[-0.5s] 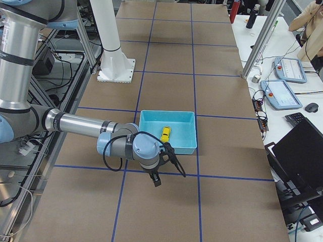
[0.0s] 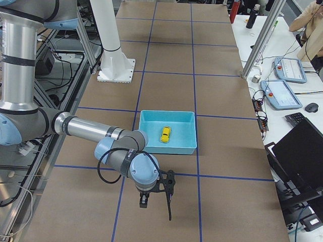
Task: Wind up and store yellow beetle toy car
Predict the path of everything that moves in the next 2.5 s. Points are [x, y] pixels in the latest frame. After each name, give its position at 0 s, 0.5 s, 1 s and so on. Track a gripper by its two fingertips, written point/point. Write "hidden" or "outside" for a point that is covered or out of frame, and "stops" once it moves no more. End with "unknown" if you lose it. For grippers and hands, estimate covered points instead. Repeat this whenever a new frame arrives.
robot's left gripper: outside/[178, 2] outside/[180, 5] [182, 1]/[183, 5] stops
robot's right gripper: [147, 179]/[144, 200] [158, 178]/[148, 197] [167, 163]/[159, 181] [173, 152]/[169, 168] [177, 147]/[175, 165] [176, 149]/[174, 166]

